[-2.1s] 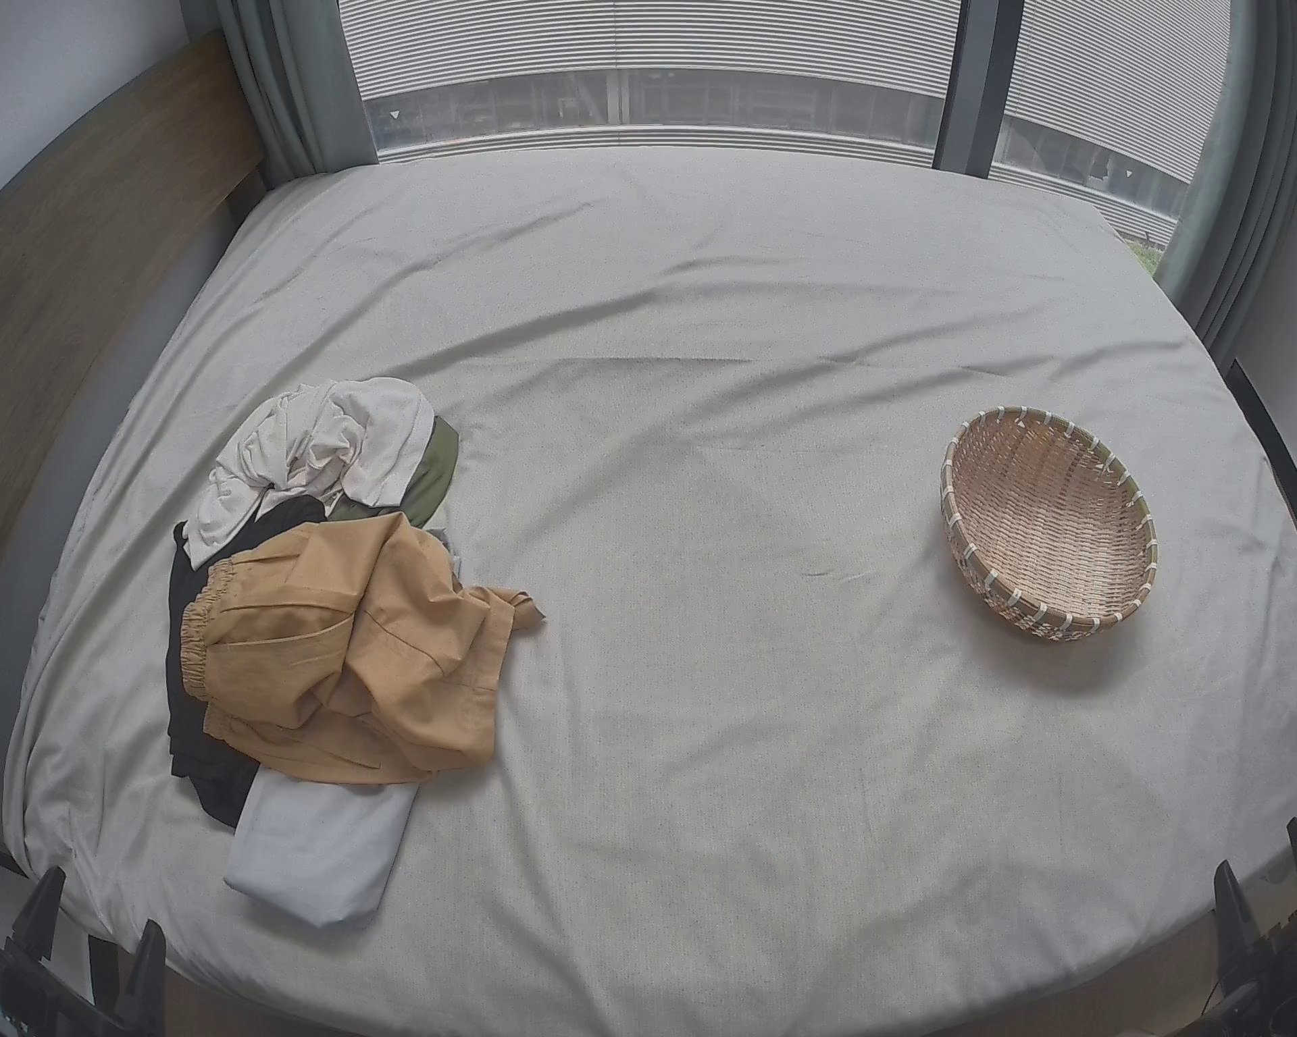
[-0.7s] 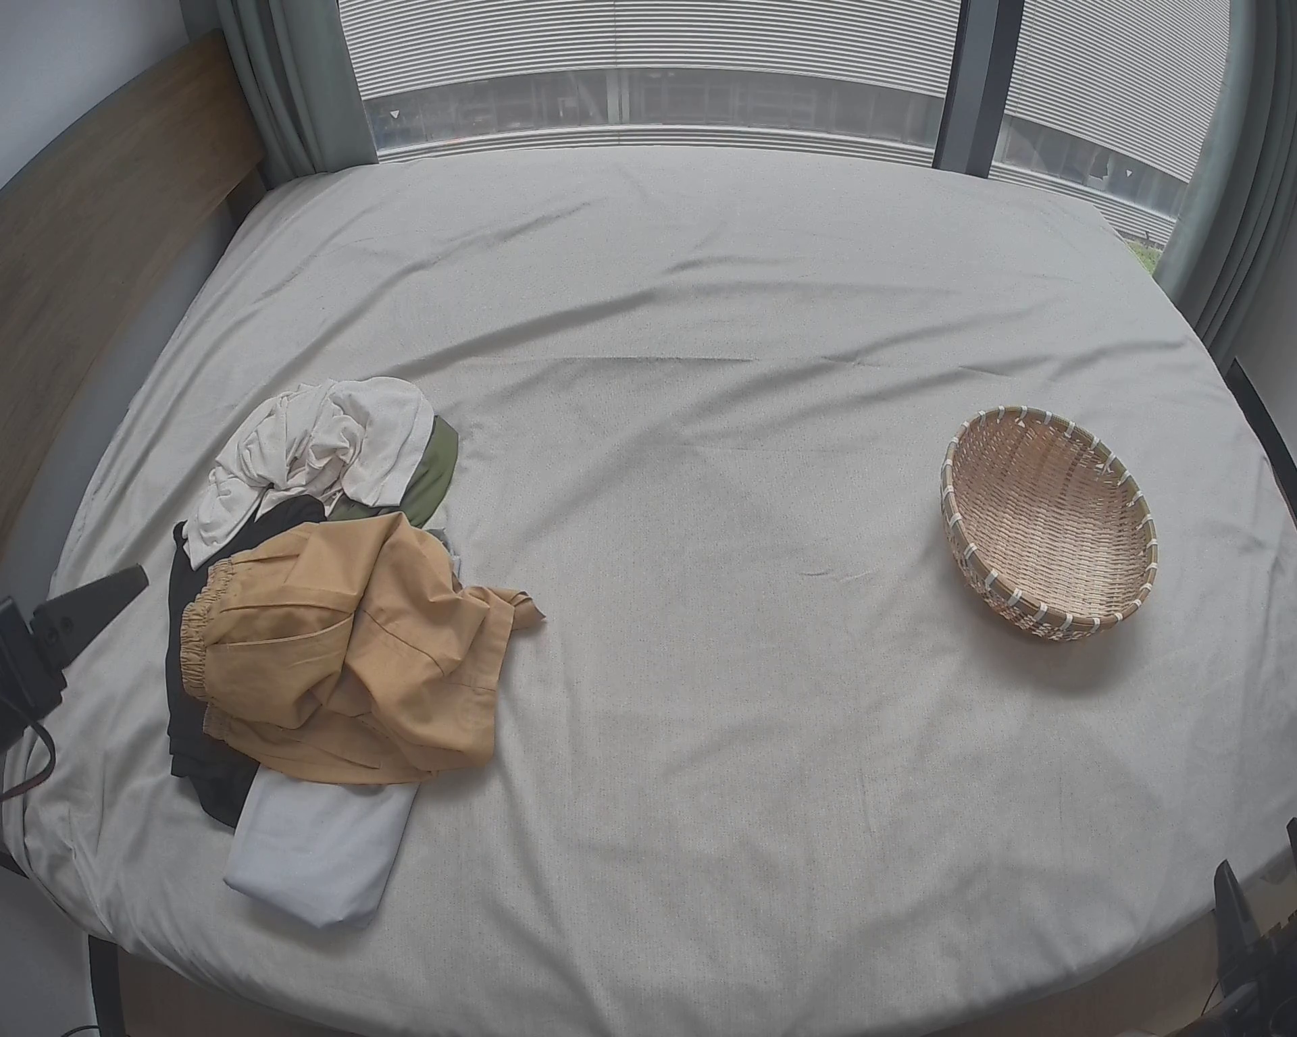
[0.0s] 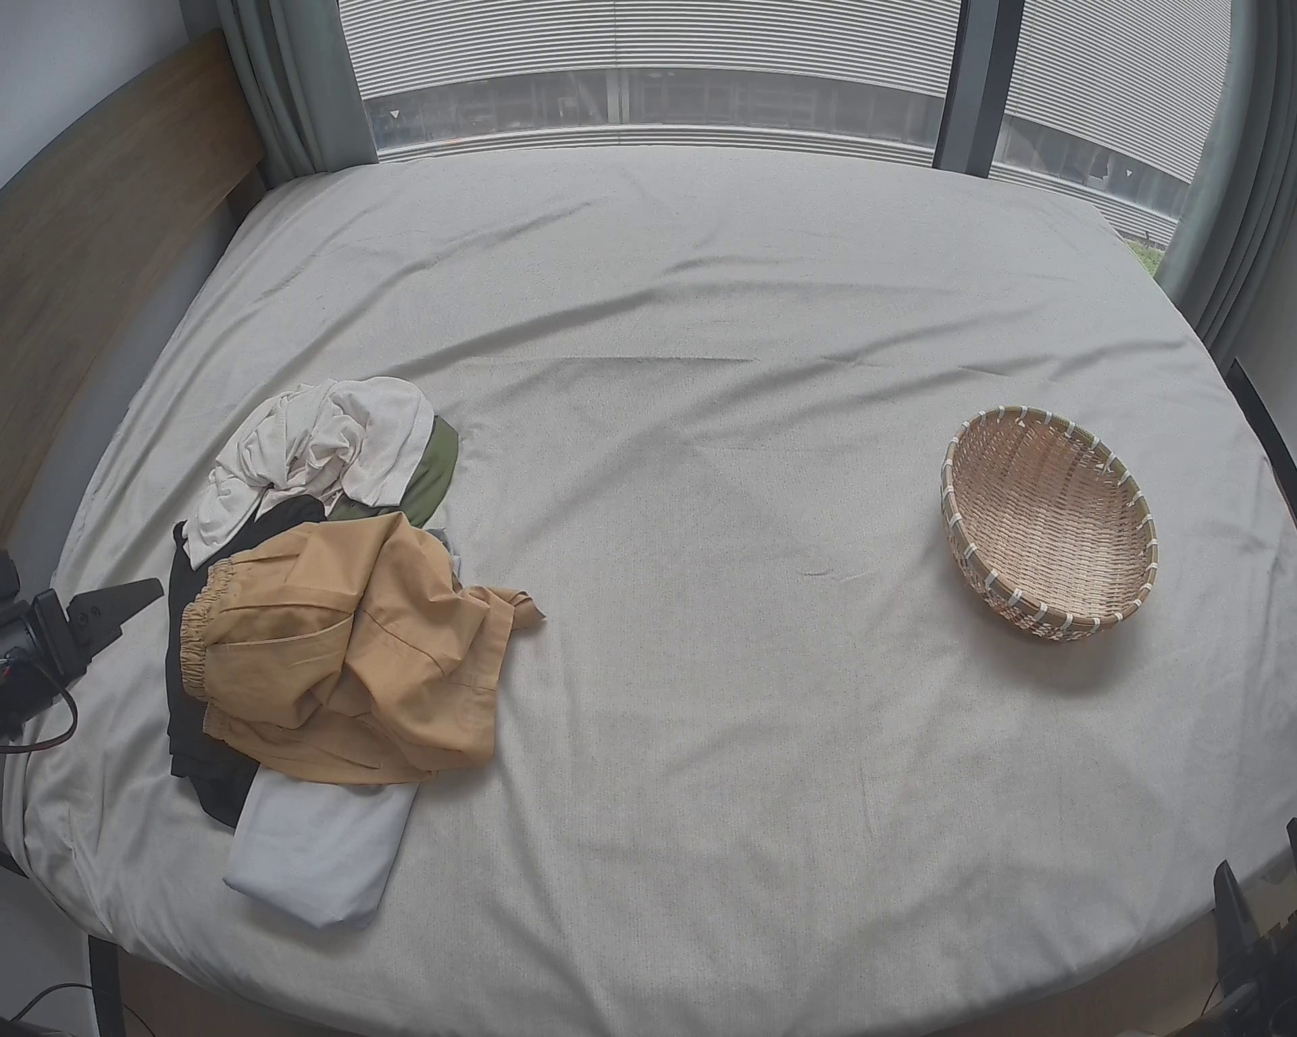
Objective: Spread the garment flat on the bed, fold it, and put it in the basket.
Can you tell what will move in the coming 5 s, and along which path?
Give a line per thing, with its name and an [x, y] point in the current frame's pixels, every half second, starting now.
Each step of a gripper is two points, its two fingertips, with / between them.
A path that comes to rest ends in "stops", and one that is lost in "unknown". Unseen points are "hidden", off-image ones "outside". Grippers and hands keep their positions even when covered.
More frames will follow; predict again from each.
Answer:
tan drawstring shorts: [349, 650] [349, 650] [349, 650] [351, 650] [353, 650] [355, 650] [381, 642] [408, 634] [445, 631] [522, 636] [595, 606]
robot's left gripper: [118, 626]/[156, 589] [140, 631]/[173, 601] [193, 627]/[223, 593] [213, 622]/[244, 589] [230, 616]/[262, 609] [251, 646]/[281, 643] [270, 636]/[272, 635] [314, 528]/[314, 526] [480, 515]/[482, 515] [634, 501]/[639, 502] [732, 338]/[736, 332]

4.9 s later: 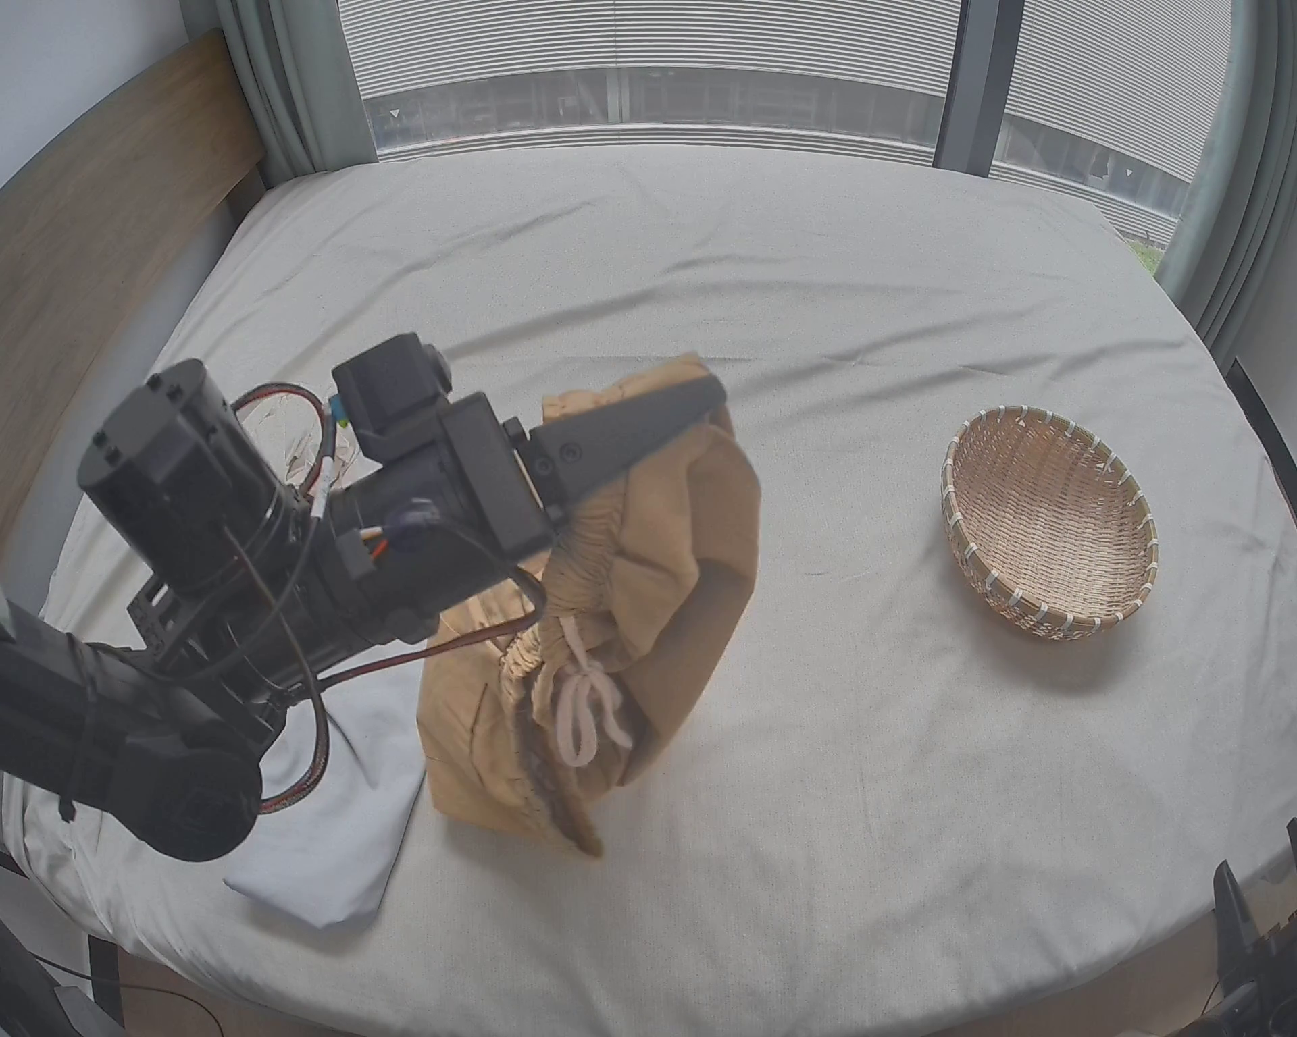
tan drawstring shorts: [584, 604] [640, 616] [642, 648] [634, 646] [612, 636] [616, 644] [620, 637] [624, 630] [618, 618] [596, 599] [574, 589]
robot's left gripper: [720, 372]/[724, 367] [649, 433]/[654, 432] [591, 488]/[596, 487] [545, 474]/[549, 473] [497, 460]/[502, 459] [504, 474]/[508, 474] [519, 470]/[524, 470] [540, 454]/[545, 454] [497, 400]/[501, 400] [458, 371]/[462, 370] [430, 370]/[434, 368]
robot's right gripper: [1230, 857]/[1296, 817] [1230, 857]/[1296, 817] [1230, 857]/[1296, 817] [1230, 857]/[1296, 817] [1229, 857]/[1296, 817] [1285, 814]/outside [1256, 731]/[1288, 708] [1066, 641]/[1108, 663] [911, 699]/[973, 716] [847, 722]/[911, 732] [796, 735]/[858, 748]

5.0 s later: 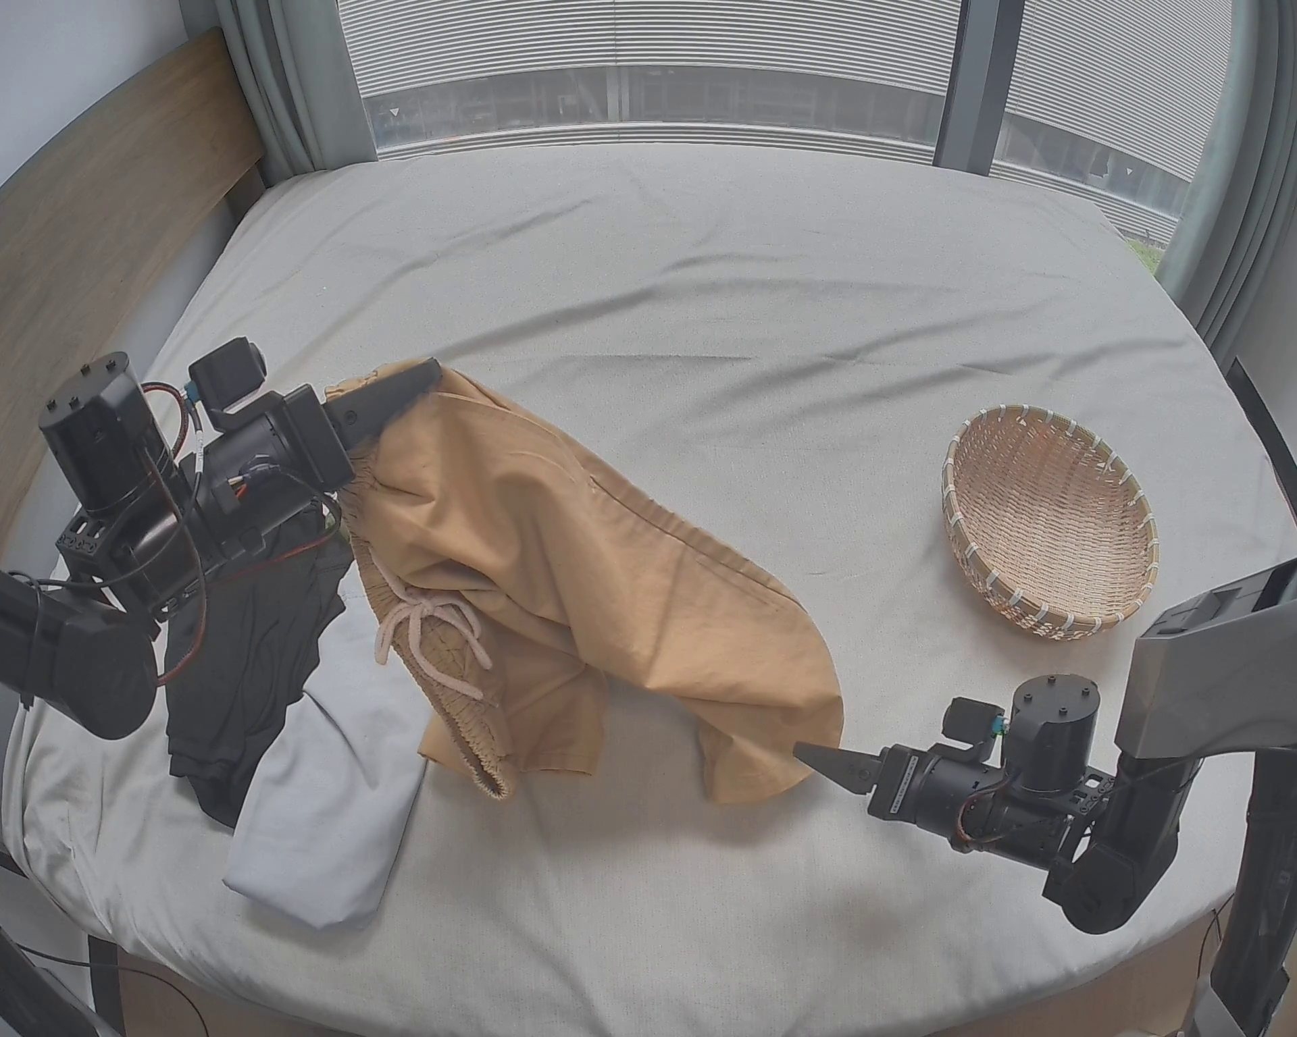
tan drawstring shorts: [574, 589] [574, 589] [586, 589] [657, 618] [685, 685] [679, 706] [676, 716] stops
robot's left gripper: [430, 370]/[434, 368] [432, 370]/[435, 368] [459, 388]/[462, 386] [505, 484]/[509, 483] [516, 612]/[521, 615] [500, 612]/[505, 615] [474, 630]/[478, 633] stops
robot's right gripper: [796, 735]/[858, 748] [776, 708]/[816, 720] [846, 650]/[849, 652] [974, 580]/[975, 581] [974, 599]/[976, 601] [898, 725]/[924, 725] [879, 731]/[933, 745] [890, 703]/[936, 728] [873, 667]/[910, 703] [883, 645]/[913, 683] [875, 658]/[901, 690]

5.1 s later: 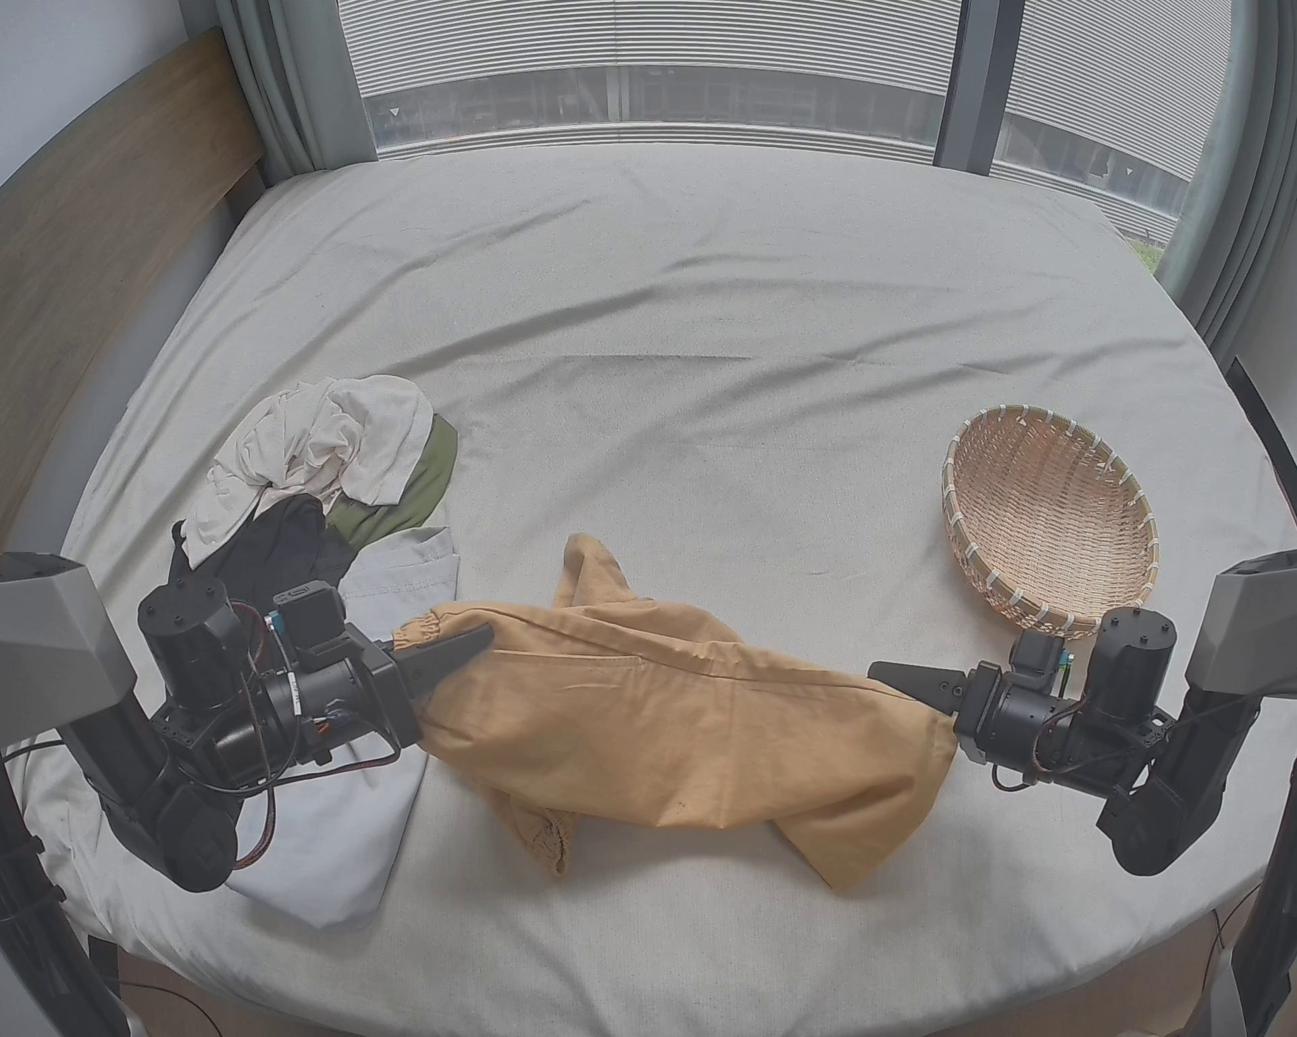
tan drawstring shorts: [673, 719] [681, 672] [690, 625] [699, 594] [708, 575] [703, 560] [719, 572] [742, 591] [730, 642] [762, 545] [747, 601]
robot's left gripper: [484, 628]/[488, 630] [495, 583]/[499, 584] [495, 452]/[497, 452] [424, 386]/[423, 385] [355, 418]/[354, 417] [329, 414]/[327, 413] [308, 361]/[304, 359] [326, 487]/[323, 485] [339, 539]/[337, 539] [323, 464]/[320, 463] [340, 514]/[338, 514]
robot's right gripper: [880, 666]/[896, 687] [910, 663]/[911, 665] [1011, 566]/[1011, 568] [1156, 450]/[1154, 453] [1175, 455]/[1173, 458] [1170, 446]/[1169, 449] [1227, 356]/[1224, 360] [1215, 428]/[1212, 431] [1189, 472]/[1187, 474] [1278, 306]/[1274, 310] [1241, 405]/[1238, 408]

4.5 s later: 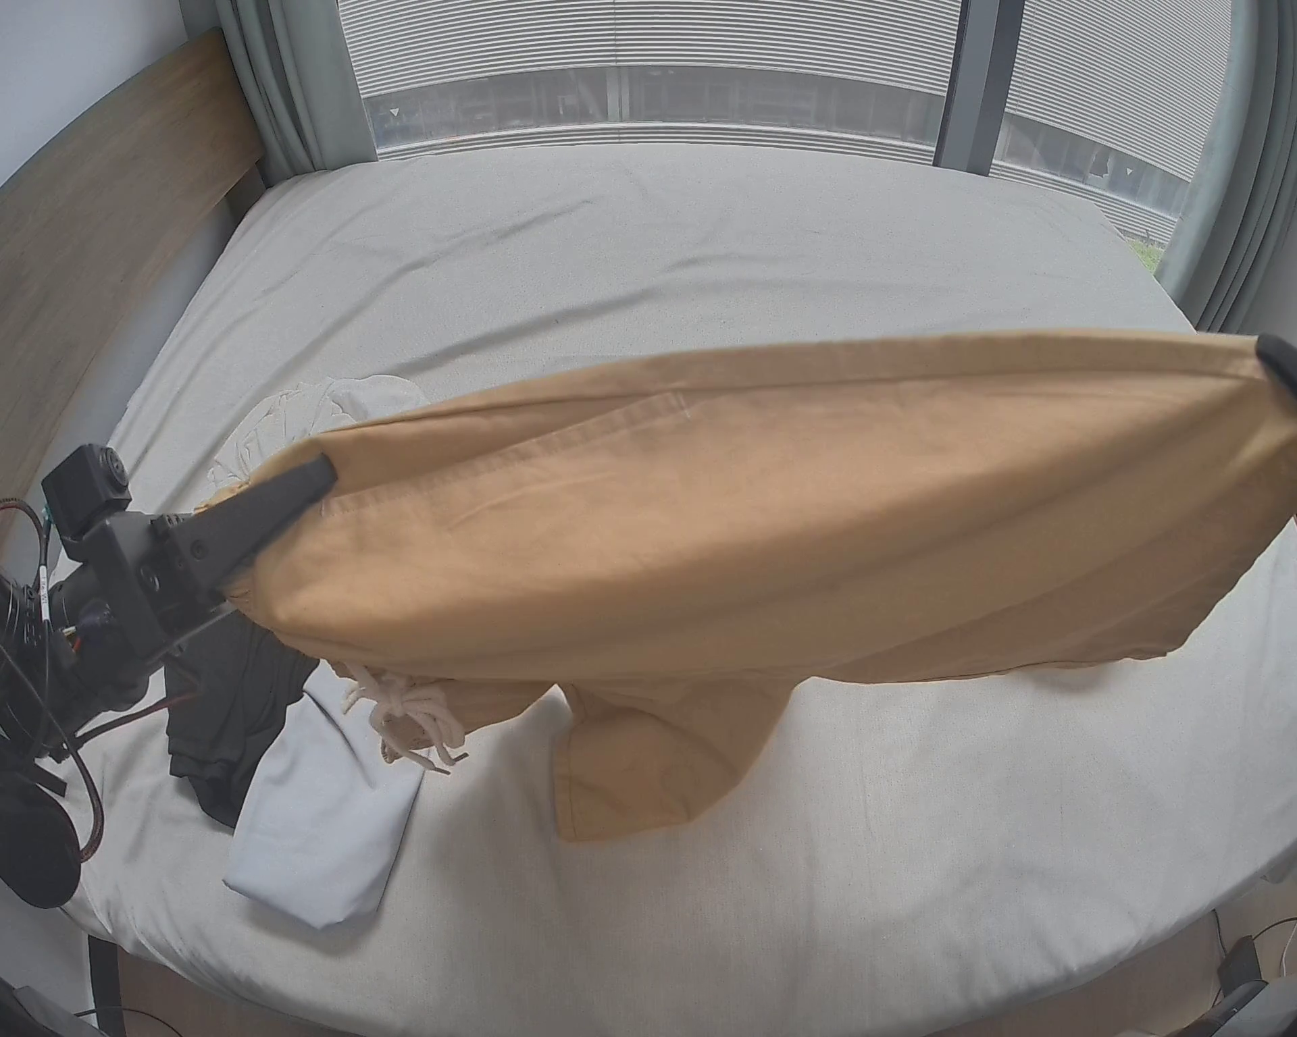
tan drawstring shorts: [762, 545] [747, 601] [730, 626] [709, 612] [691, 601] [675, 585] [665, 572] [659, 578] [648, 601] stops
robot's left gripper: [323, 464]/[320, 463] [340, 514]/[338, 514] [351, 491]/[351, 490] [370, 440]/[370, 438] [394, 430]/[394, 428] [418, 400]/[420, 397] [450, 373]/[452, 370] [474, 390]/[503, 355] [459, 419]/[502, 374] [417, 465]/[474, 427] [405, 570]/[458, 551]
robot's right gripper: [1278, 306]/[1274, 310] [1241, 405]/[1238, 408] [1164, 466]/[1162, 469] [1107, 458]/[1107, 461] [1050, 442]/[1050, 445] [999, 399]/[1000, 402] [957, 387]/[958, 390] [935, 373]/[947, 396] [924, 411]/[957, 450] [899, 533]/[934, 558] [842, 641]/[888, 660]

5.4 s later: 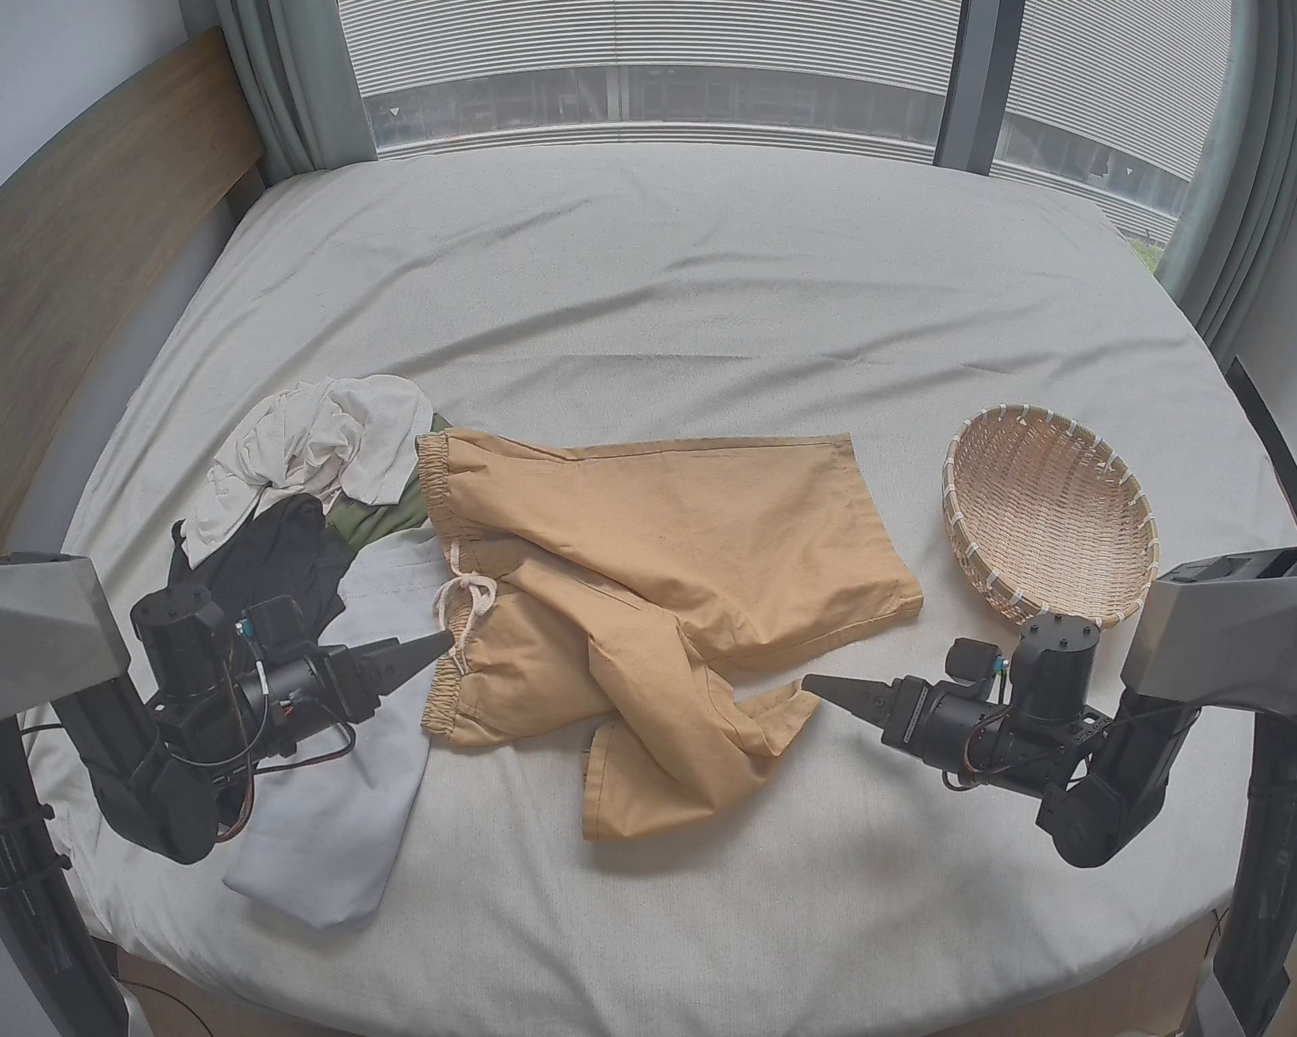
robot's left gripper: [397, 647]/[449, 645] [391, 689]/[446, 694] [387, 694]/[441, 698] [361, 686]/[412, 687] stops
robot's right gripper: [808, 677]/[856, 703] [800, 677]/[826, 698] [810, 693]/[813, 695] [852, 720]/[854, 723] [858, 712]/[886, 717] [831, 735]/[893, 701] [810, 728]/[871, 688] [807, 736]/[867, 689] [825, 708]/[835, 700] [840, 720]/[843, 717] [873, 760]/[876, 757]

